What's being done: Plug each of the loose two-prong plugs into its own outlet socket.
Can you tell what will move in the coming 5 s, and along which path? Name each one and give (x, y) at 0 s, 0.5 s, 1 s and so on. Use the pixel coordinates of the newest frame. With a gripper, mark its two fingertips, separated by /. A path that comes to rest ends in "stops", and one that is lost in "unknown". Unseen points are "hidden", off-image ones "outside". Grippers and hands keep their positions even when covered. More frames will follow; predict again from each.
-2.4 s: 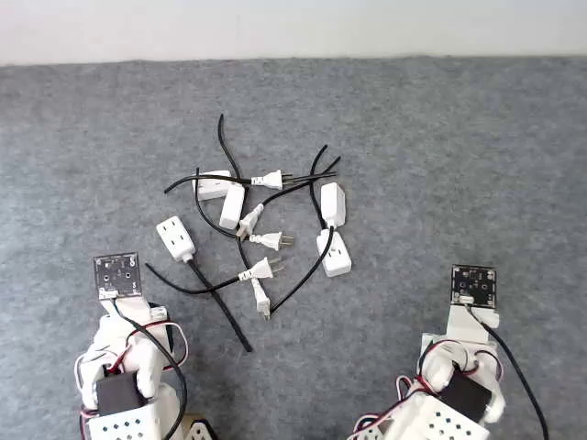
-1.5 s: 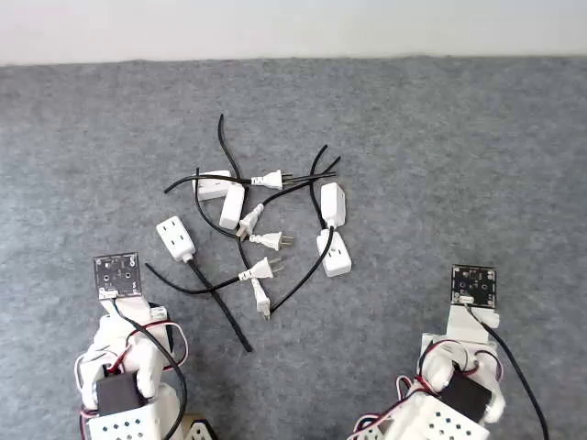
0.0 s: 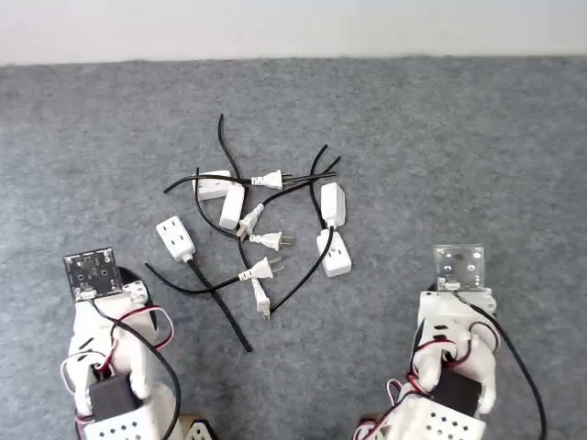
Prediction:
white two-prong plug with black cord: (258, 270) (258, 270) (258, 270) (258, 270) (258, 270) (258, 270) (258, 270) (258, 270) (268, 274) (278, 294) (278, 294)
left gripper: (117, 271)/(125, 269) (131, 269)/(138, 266) (141, 263)/(153, 257) (149, 253)/(170, 238) (157, 243)/(187, 219) (161, 240)/(193, 216) (163, 241)/(191, 223) (165, 243)/(190, 230) (180, 245)/(205, 237) (200, 281)/(227, 281) (214, 293)/(240, 292)
right gripper: (429, 288)/(437, 286) (419, 279)/(426, 276) (411, 271)/(419, 268) (408, 265)/(415, 263) (405, 260)/(412, 258) stops

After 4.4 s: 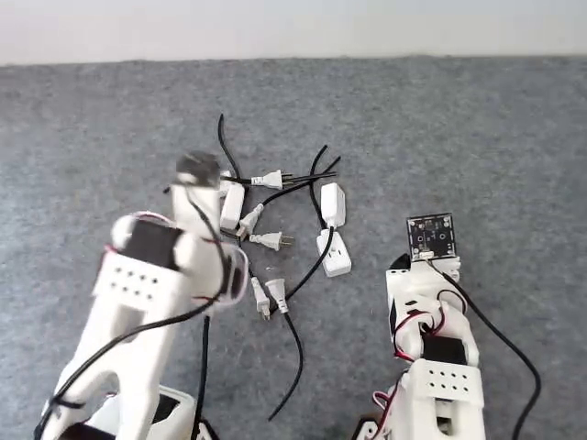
left gripper: (197, 279)/(224, 279) (211, 291)/(238, 290) (219, 300)/(245, 299) (221, 302)/(247, 302) (209, 295)/(242, 293) (173, 280)/(216, 272) (178, 277)/(202, 268) (188, 275)/(198, 270) stops
right gripper: (403, 256)/(410, 254) (403, 256)/(410, 254) (403, 256)/(410, 254) (403, 256)/(410, 254) (399, 258)/(407, 256) (376, 260)/(386, 257) (300, 265)/(322, 251) (265, 294)/(295, 272) (264, 302)/(293, 281) (259, 305)/(288, 282) (266, 303)/(291, 283)

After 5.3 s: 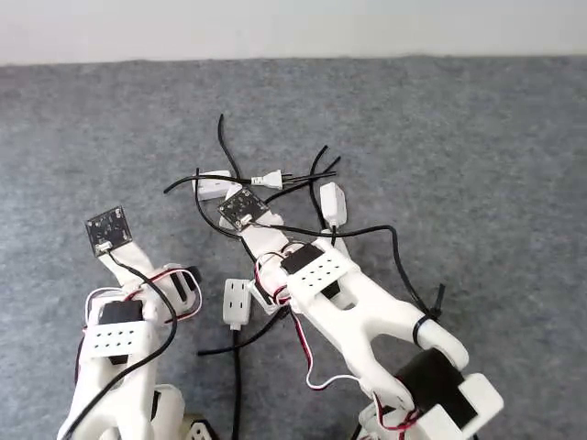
white two-prong plug with black cord: hidden hidden hidden hidden hidden hidden hidden (532, 292) (530, 316) (529, 320) (517, 313)
white two-prong plug with black cord: (250, 220) (250, 220) (250, 220) (266, 211) (281, 202) (296, 192) (398, 195) (460, 197) stops
right gripper: (270, 302)/(293, 284) (271, 302)/(292, 285) (270, 294)/(286, 280) (303, 281)/(320, 270) (336, 268)/(353, 260) (369, 255)/(387, 249) (462, 277)/(480, 276) (519, 304)/(538, 305) (518, 320)/(543, 319) (523, 327)/(549, 326) (510, 323)/(535, 321)

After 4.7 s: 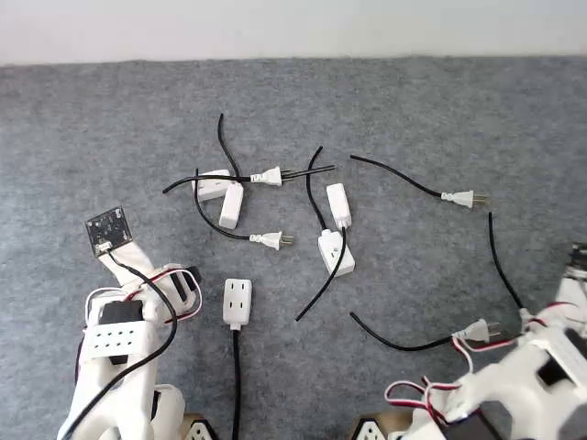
white two-prong plug with black cord: (472, 333) (471, 331) (468, 329) (468, 331) (469, 332) (469, 333) (469, 333) (467, 332) (460, 328) hidden hidden
white two-prong plug with black cord: (529, 320) (509, 308) (504, 306) (504, 306) (504, 306) (504, 306) (504, 306) (502, 304) (495, 296) (431, 274) (360, 257)
white two-prong plug with black cord: (460, 197) (460, 197) (460, 197) (460, 197) (460, 197) (460, 197) (460, 197) (460, 197) (460, 197) (437, 216) (423, 229)
left gripper: (189, 271)/(196, 267) (189, 271)/(196, 267) (189, 271)/(196, 267) (189, 271)/(196, 267) (189, 271)/(196, 267) (189, 271)/(196, 267) (189, 271)/(196, 267) (189, 271)/(196, 267) (189, 271)/(196, 267) (191, 279)/(198, 275) (191, 290)/(199, 289)
right gripper: (526, 332)/(552, 329) (499, 317)/(524, 315) (490, 315)/(516, 313) (489, 314)/(516, 312) (488, 313)/(516, 310) (488, 313)/(515, 309) (492, 311)/(514, 309) (494, 308)/(512, 306) (488, 298)/(504, 298) (423, 276)/(439, 273) (350, 260)/(366, 250)

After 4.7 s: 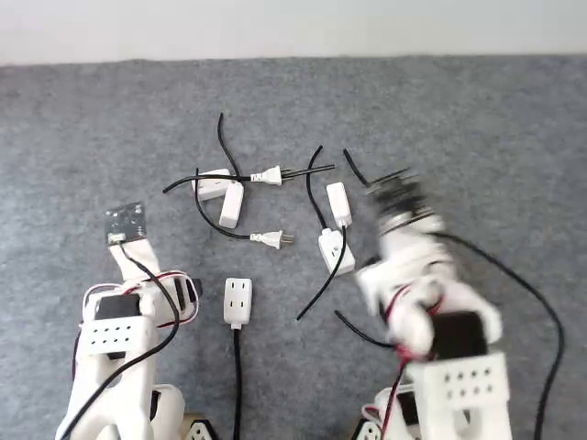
white two-prong plug with black cord: (391, 262) (339, 254) (288, 246) (258, 260) (248, 261) (273, 268) (317, 278) (323, 294) (325, 297) (328, 302) (335, 302)
left gripper: (192, 283)/(200, 280) (190, 295)/(199, 294) (189, 307)/(197, 308) (187, 312)/(194, 315) (187, 312)/(194, 315) (187, 312)/(194, 315) (160, 297)/(169, 298) (150, 284)/(158, 284) (150, 276)/(159, 276) stops
right gripper: (382, 265)/(399, 259) (328, 256)/(345, 244) (274, 247)/(291, 229) (234, 265)/(250, 247) (235, 269)/(249, 254) (260, 270)/(275, 258) (309, 283)/(324, 273) (315, 299)/(332, 288) (316, 303)/(336, 290) (320, 310)/(341, 296) (326, 311)/(347, 296)

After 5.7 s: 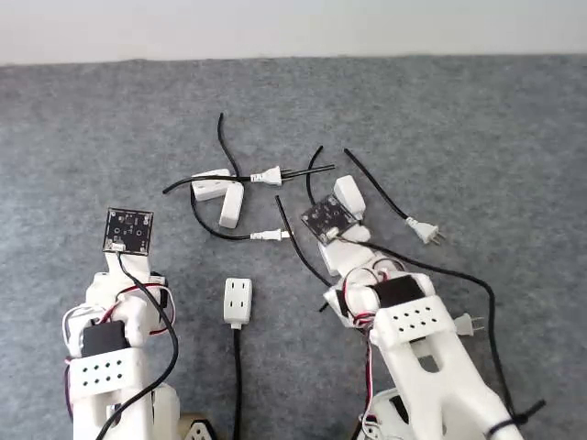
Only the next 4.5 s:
white two-prong plug with black cord: (458, 326) (459, 327) (461, 327) (461, 327) (461, 327) (471, 328) (481, 328) hidden hidden hidden
white two-prong plug with black cord: (348, 299) (346, 301) (345, 303) (342, 304) (338, 303) (362, 295) (414, 284) (442, 282) stops
white outlet socket with black cord: (336, 252) (336, 252) (336, 252) (336, 252) (336, 252) (348, 246) (355, 242) (351, 245) stops
right gripper: (339, 305)/(360, 292) (339, 308)/(359, 294) (338, 310)/(358, 295) (335, 310)/(354, 296) (331, 308)/(347, 296) (355, 299)/(371, 290) (406, 287)/(423, 282) (434, 283)/(452, 280) (435, 284)/(455, 281) (434, 287)/(455, 285)

